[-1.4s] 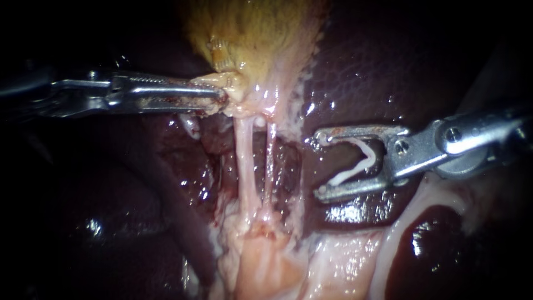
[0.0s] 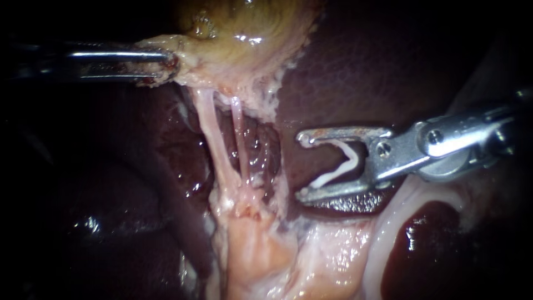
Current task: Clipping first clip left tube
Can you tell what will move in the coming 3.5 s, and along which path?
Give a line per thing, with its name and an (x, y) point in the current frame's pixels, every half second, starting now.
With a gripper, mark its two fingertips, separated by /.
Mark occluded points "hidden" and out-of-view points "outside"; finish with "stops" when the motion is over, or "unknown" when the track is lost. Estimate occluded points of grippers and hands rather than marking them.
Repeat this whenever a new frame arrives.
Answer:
white surgical clip: (336, 164) (291, 183) (261, 192) (261, 176) (246, 171) (224, 183) (215, 199) (213, 212)
thick pale tube (duct): (216, 142) (216, 142) (214, 142) (215, 141) (213, 141) (209, 144) (208, 150) (206, 157)
right gripper: (299, 137)/(297, 197) (254, 156)/(252, 218) (228, 166)/(224, 226) (230, 153)/(224, 208) (217, 149)/(211, 201) (195, 164)/(190, 213) (184, 180)/(182, 230) (179, 193)/(180, 244)

